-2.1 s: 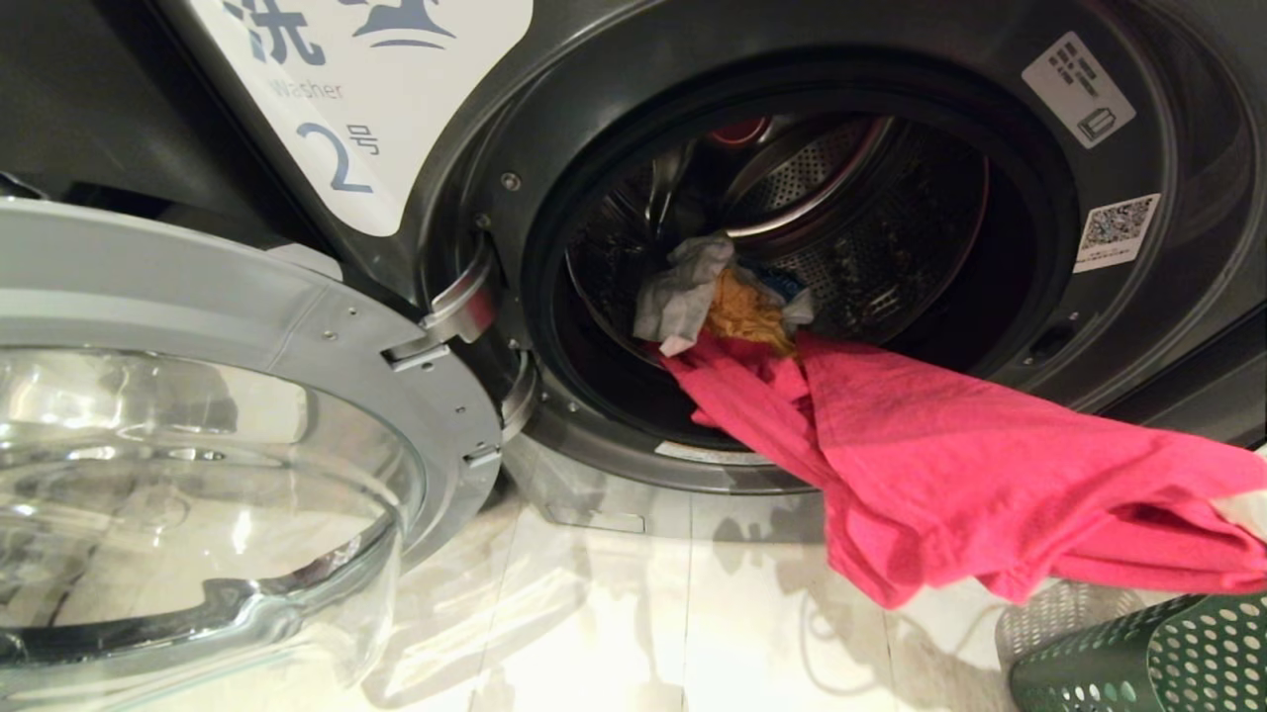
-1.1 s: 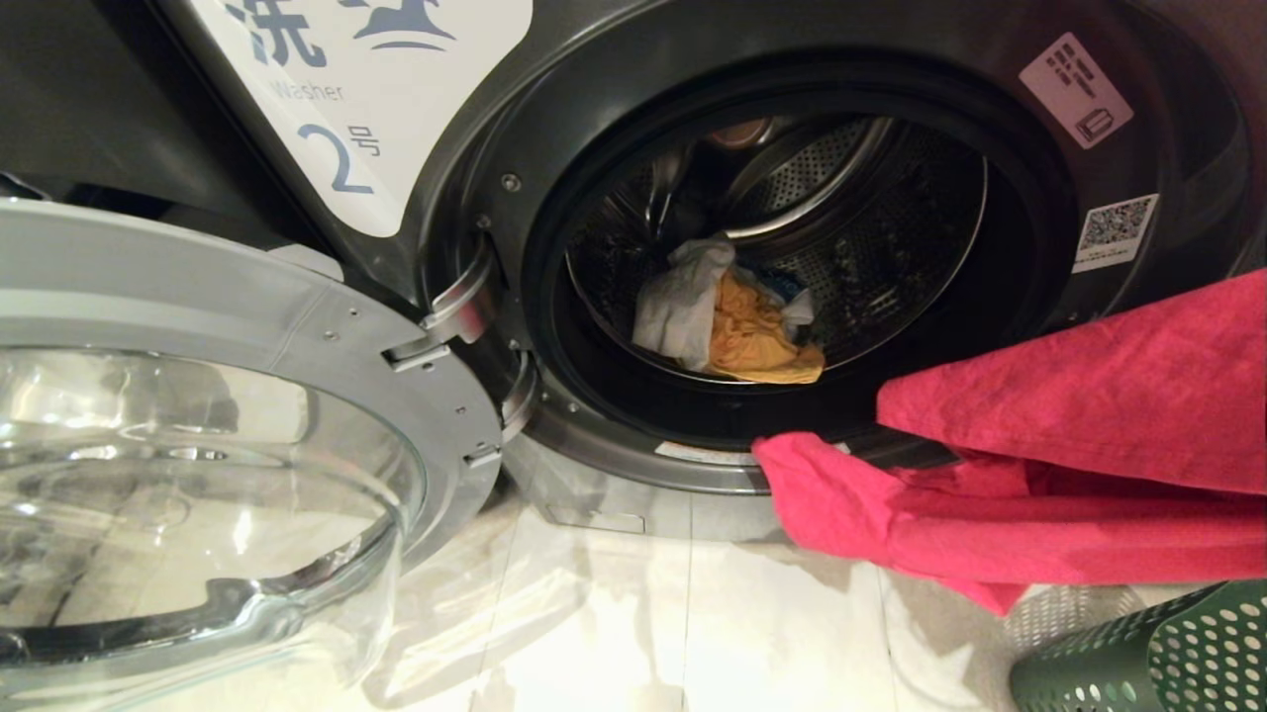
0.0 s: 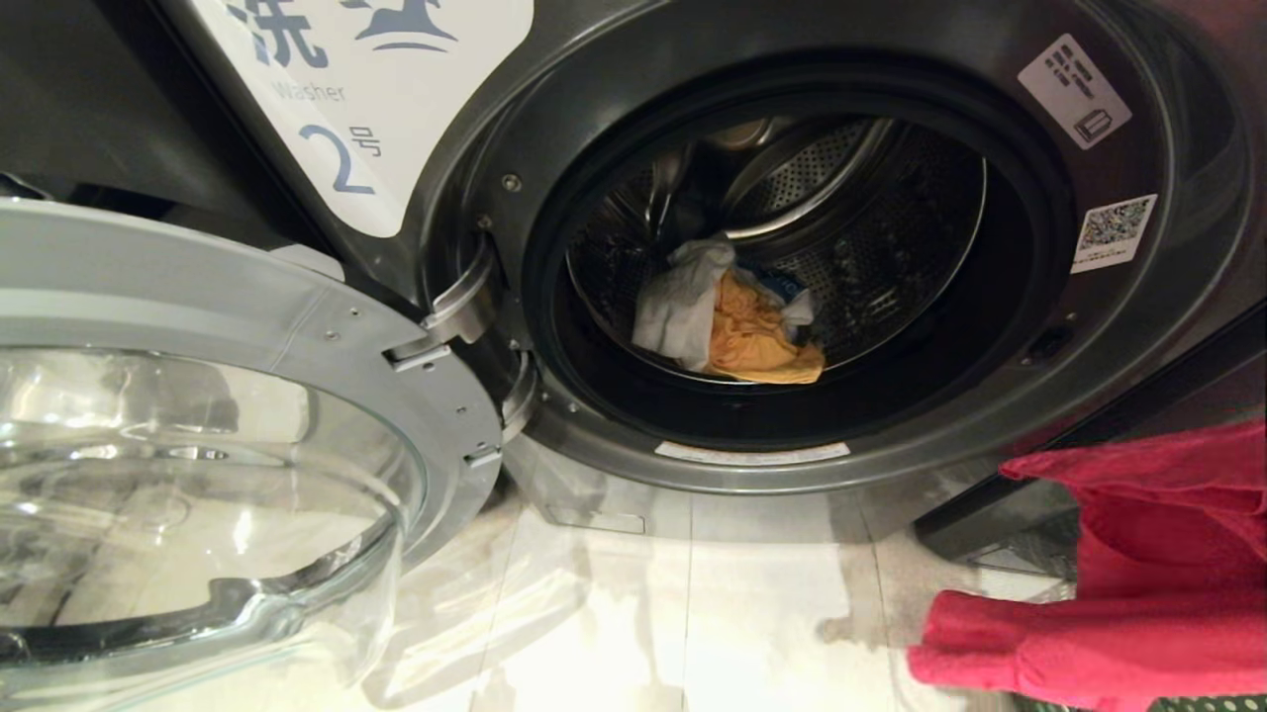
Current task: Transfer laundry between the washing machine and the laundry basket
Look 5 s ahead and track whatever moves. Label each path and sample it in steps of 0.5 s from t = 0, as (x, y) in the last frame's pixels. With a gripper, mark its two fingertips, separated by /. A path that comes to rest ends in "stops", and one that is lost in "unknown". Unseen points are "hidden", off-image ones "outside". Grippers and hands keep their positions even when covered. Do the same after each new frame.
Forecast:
red shirt: (1138, 583) (1157, 639) (1143, 599) (1177, 635) (1167, 612) (1157, 589) (1150, 575) (1155, 604) (1151, 614) (1157, 617) (1153, 636)
yellow garment: (756, 334) (728, 336) (592, 338) stops
light gray garment: (705, 307) (675, 309) (544, 319) stops
green laundry basket: (1154, 659) (1134, 654) (1085, 600) stops

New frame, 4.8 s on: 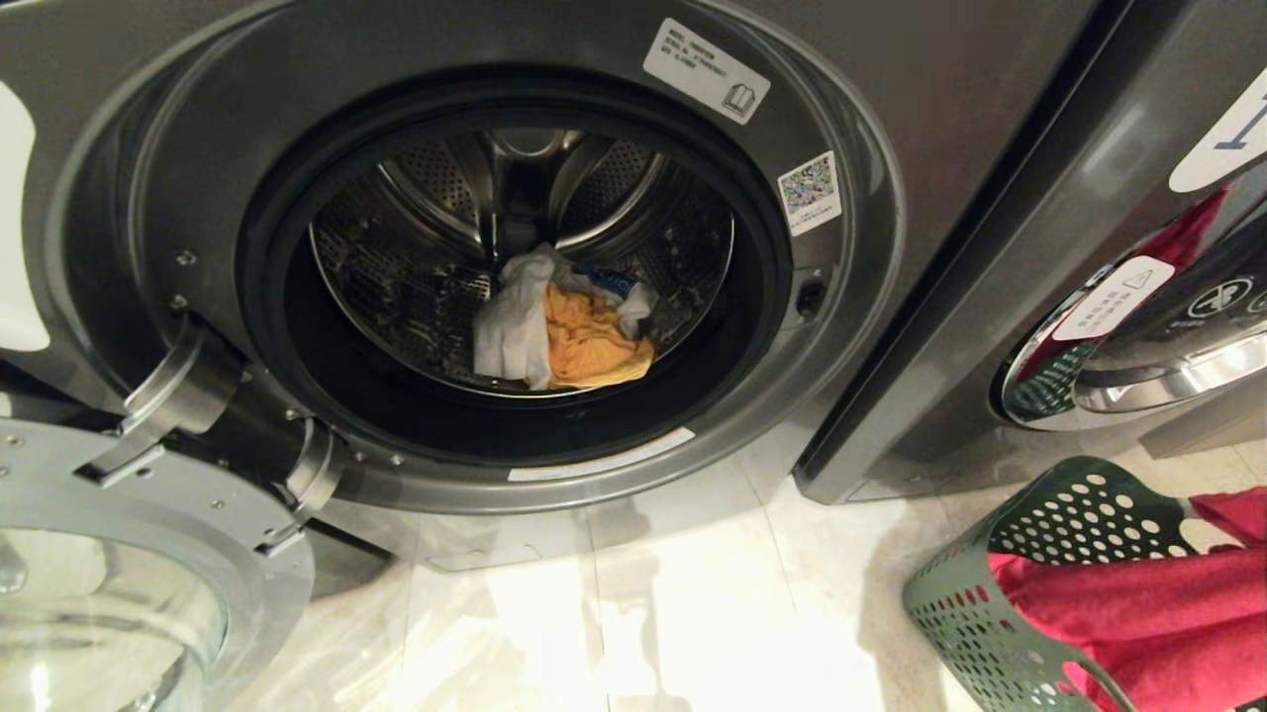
red shirt: (1158, 623) (1145, 655) (1119, 661) (1091, 657) (1059, 637) (1023, 627) (985, 623) (943, 626) (922, 627) (915, 623) (903, 617)
green laundry basket: (1085, 601) (1085, 601) (1085, 601) (1085, 601) (1085, 601) (1077, 604) (1064, 606) (1042, 609) (1023, 609) (1014, 605) (1014, 605)
robot's right gripper: outside outside outside (1213, 710)/outside (1095, 642)/(1103, 644) (1022, 652)/(1029, 653) (963, 636)/(969, 637) (902, 607)/(908, 610) (869, 601)/(875, 603) (949, 597)/(963, 602) (972, 591)/(1036, 606)

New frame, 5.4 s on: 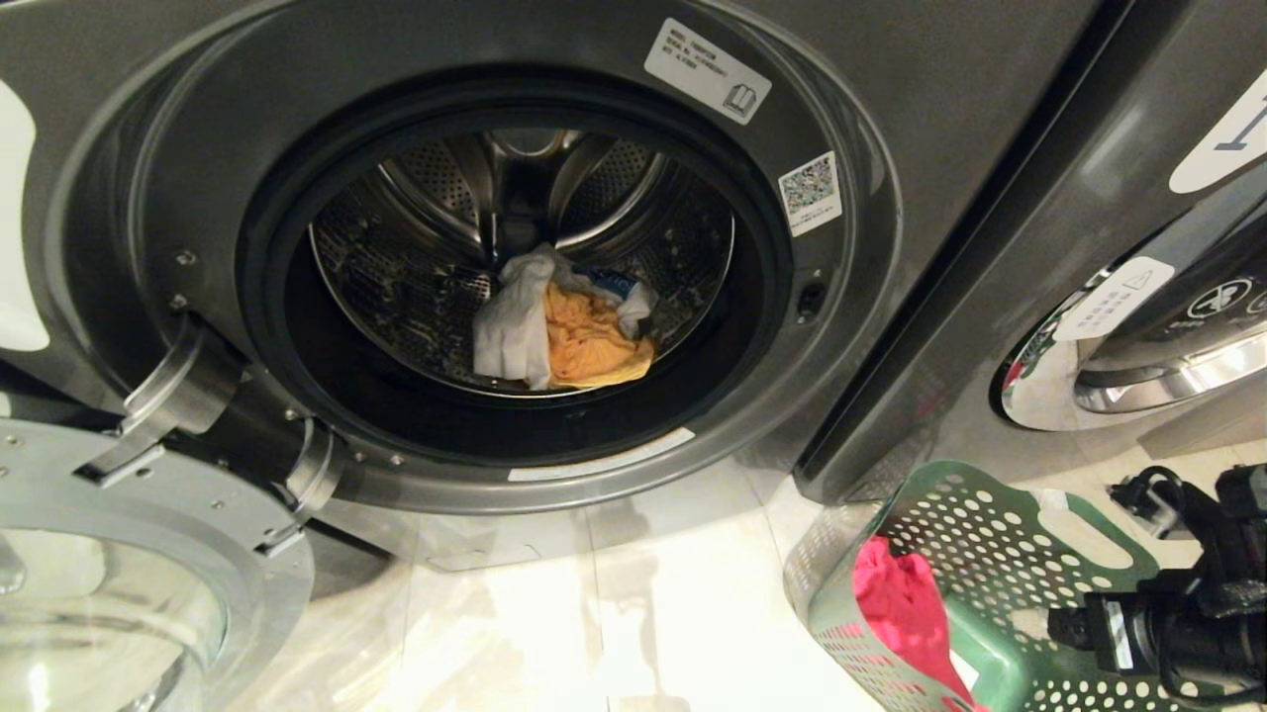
red shirt: (903, 617) (903, 617) (903, 617) (902, 618) (942, 639) (1012, 668) hidden hidden hidden hidden hidden
yellow garment: (592, 340) (592, 340) (592, 340) (590, 341) (642, 341) (755, 344) (811, 354) (867, 365) stops
light gray garment: (542, 320) (542, 320) (542, 320) (541, 321) (593, 319) (703, 314) (759, 320) (814, 326) stops
green laundry basket: (1014, 605) (1014, 605) (1014, 605) (1012, 606) (1039, 618) (1097, 643) (1120, 663) (1143, 683) stops
robot's right gripper: (1014, 611)/(1105, 610) (958, 629)/(1036, 561) (796, 497)/(799, 495) (770, 492)/(773, 490) (789, 482)/(793, 480) (800, 486)/(803, 484) (864, 500)/(868, 500) (836, 430)/(864, 431) (839, 363)/(905, 369) (855, 335)/(932, 340) (839, 339)/(914, 343)

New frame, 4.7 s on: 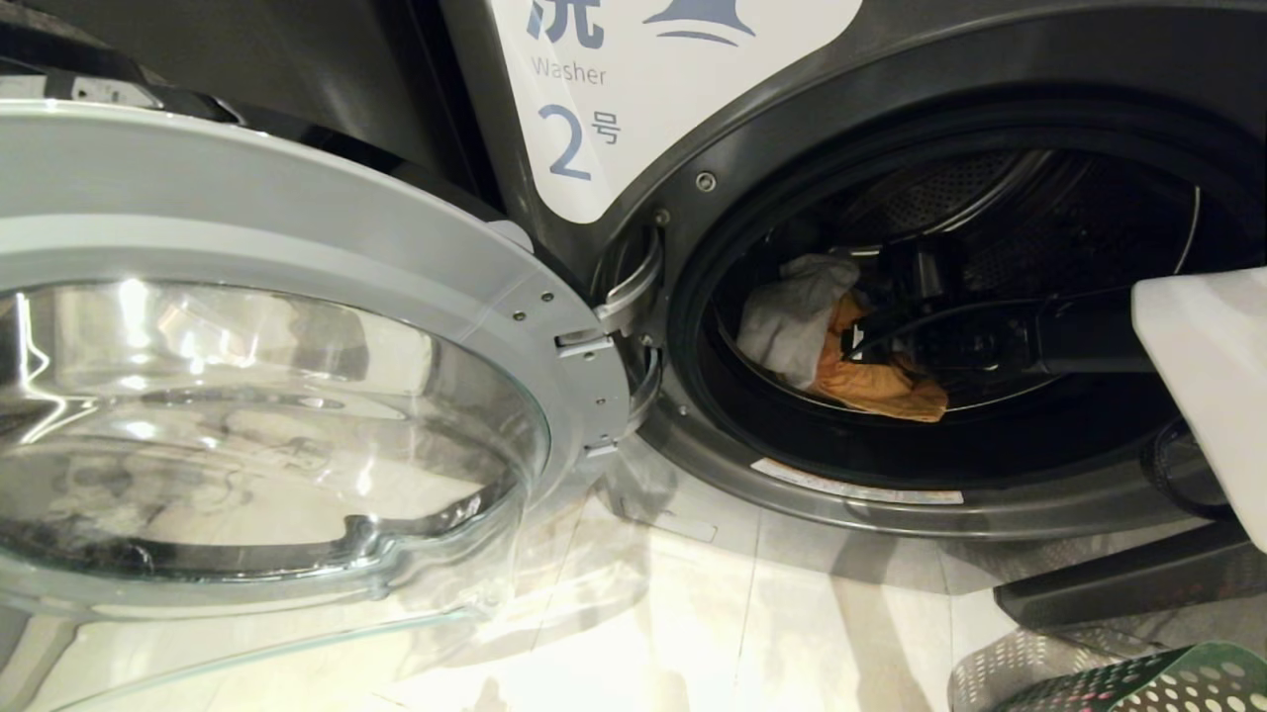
yellow garment: (871, 366) (870, 366) (868, 366) (867, 366) (870, 367) (872, 369) (872, 378) (885, 395) (919, 430) (978, 493) (1070, 561)
robot's right gripper: (846, 334)/(923, 339) (839, 343)/(914, 347) (836, 364)/(909, 368) (850, 373)/(890, 375) (872, 354)/(880, 355) (872, 343)/(881, 343) (876, 344)/(885, 345) (905, 355)/(916, 355) (944, 395)/(956, 394) (1019, 441)/(1033, 440) (1192, 537)/(1209, 534)

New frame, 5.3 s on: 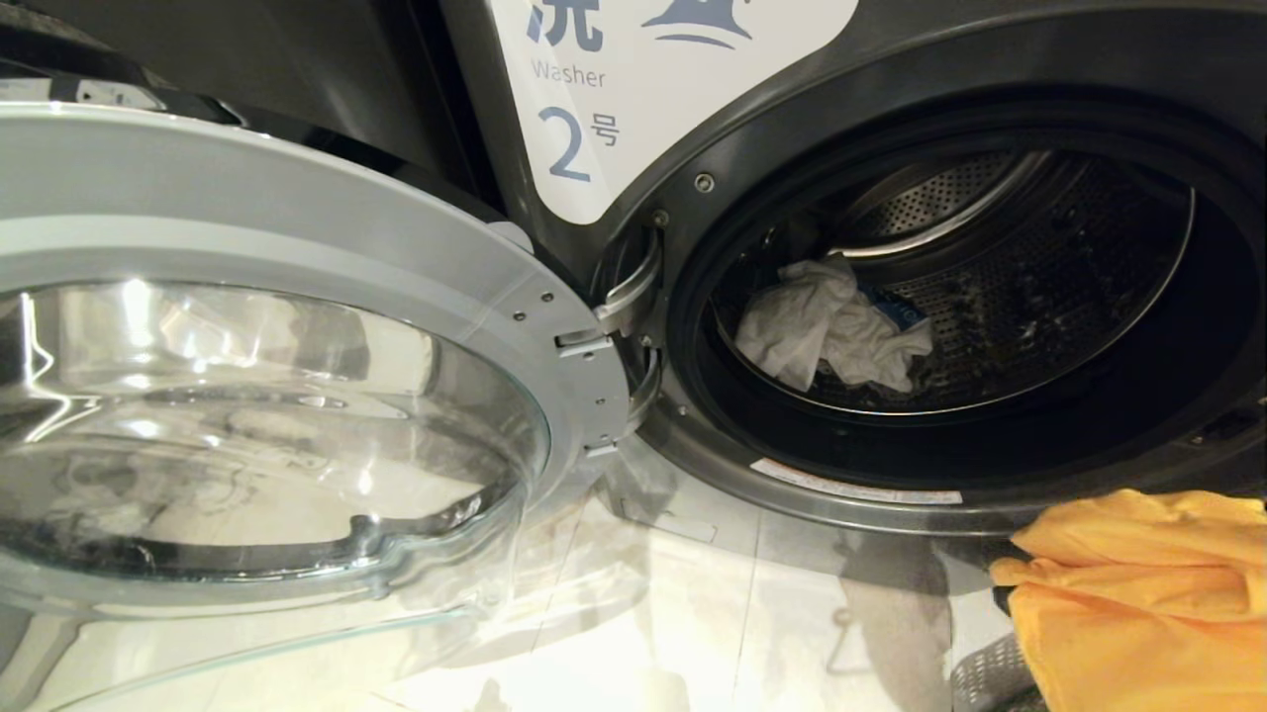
red shirt: hidden hidden (991, 665) (887, 616) (875, 609) (869, 605) (883, 610) (982, 653) hidden hidden hidden
yellow garment: (1144, 603) (1170, 611) (1183, 598) (1188, 621) (1128, 613) (1006, 626) (951, 641) (1022, 676) hidden hidden hidden
light gray garment: (826, 328) (802, 326) (671, 319) (532, 327) (519, 328) (519, 328) (546, 325) (671, 321) (810, 337) (919, 367) (1027, 397)
green laundry basket: (1144, 684) (1133, 676) (1070, 634) (997, 600) (986, 595) (986, 595) (1007, 603) (1066, 639) hidden hidden hidden
robot's right gripper: outside outside outside outside outside (1119, 562)/(1173, 572) (1072, 580)/(1170, 592) (1091, 607)/(1211, 611) (1047, 623)/(1164, 607) (1052, 615)/(1178, 606) (1068, 600)/(1205, 598)

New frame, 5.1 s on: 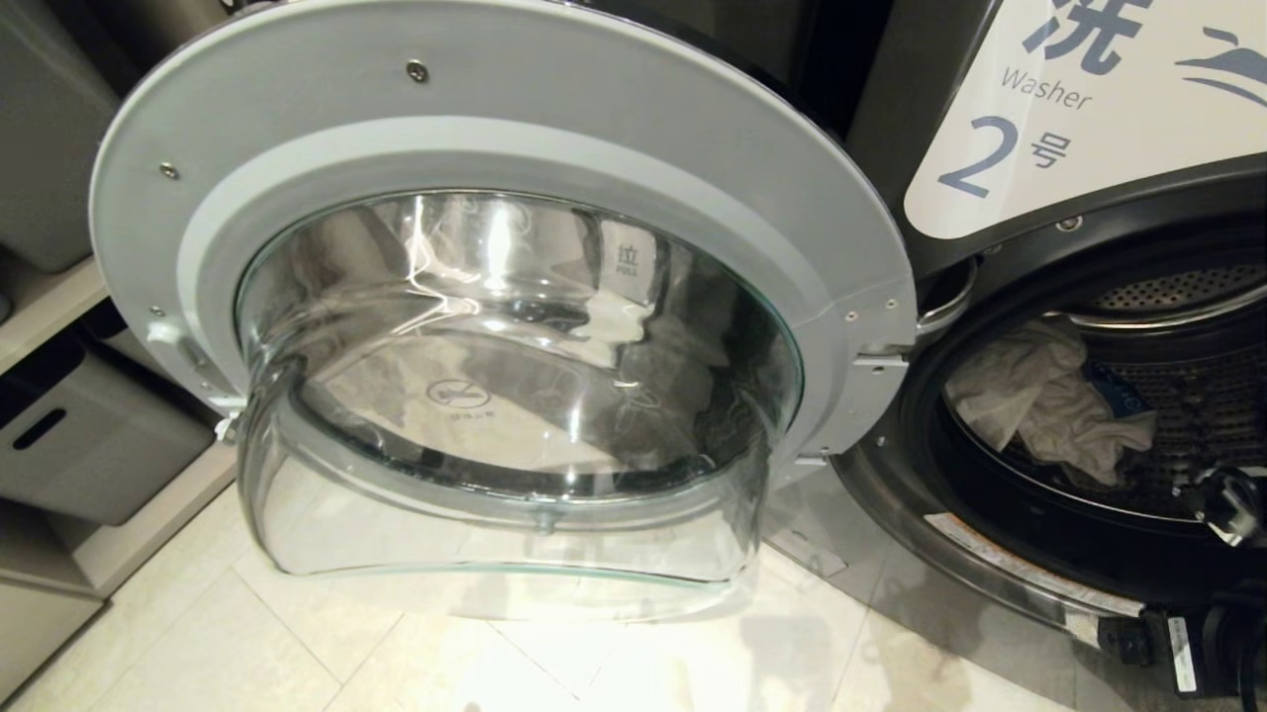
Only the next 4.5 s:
light gray garment: (1041, 401) (1041, 401) (1041, 401) (1041, 401) (1041, 401) (1041, 406) (1044, 410) (1045, 413) (1050, 417) (1056, 422)
robot's right gripper: (1070, 607)/(1208, 605) (1042, 526)/(1174, 548) (985, 400)/(1089, 426) (1002, 393)/(1098, 421) (989, 368)/(1068, 406) (973, 354)/(1040, 397) (961, 339)/(1021, 381) (970, 346)/(1007, 371) (993, 363)/(998, 367) (1034, 379)/(1041, 382)

